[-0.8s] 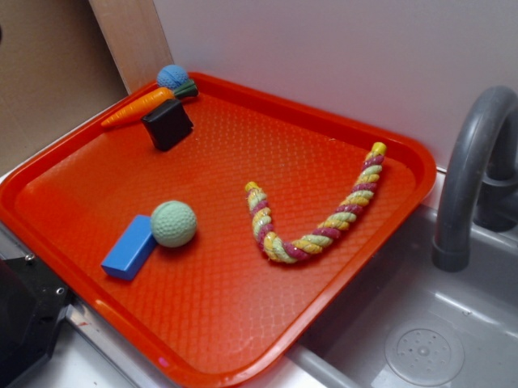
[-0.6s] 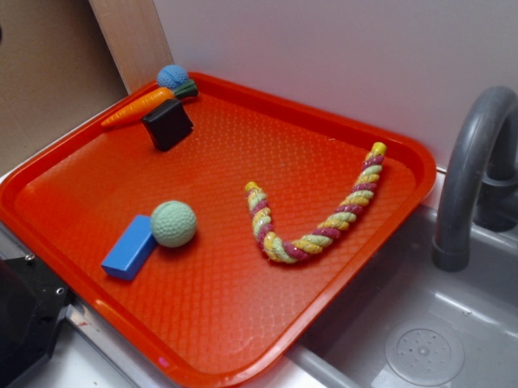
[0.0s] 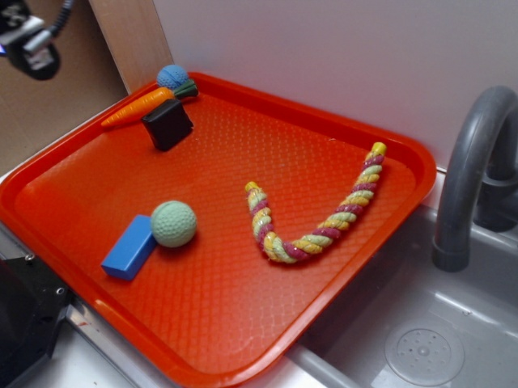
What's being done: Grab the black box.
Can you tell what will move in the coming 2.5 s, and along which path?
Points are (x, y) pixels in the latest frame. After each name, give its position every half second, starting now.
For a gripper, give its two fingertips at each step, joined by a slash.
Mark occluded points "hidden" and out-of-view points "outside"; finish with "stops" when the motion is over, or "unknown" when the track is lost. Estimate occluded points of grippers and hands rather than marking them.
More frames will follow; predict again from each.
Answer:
black box: (168, 124) (168, 124) (168, 124) (168, 124) (168, 126) (139, 65)
robot's right gripper: (15, 50)/(48, 68) (92, 78)/(129, 94) (111, 109)/(147, 123) (142, 124)/(175, 136) (162, 139)/(184, 149) (138, 82)/(161, 90)

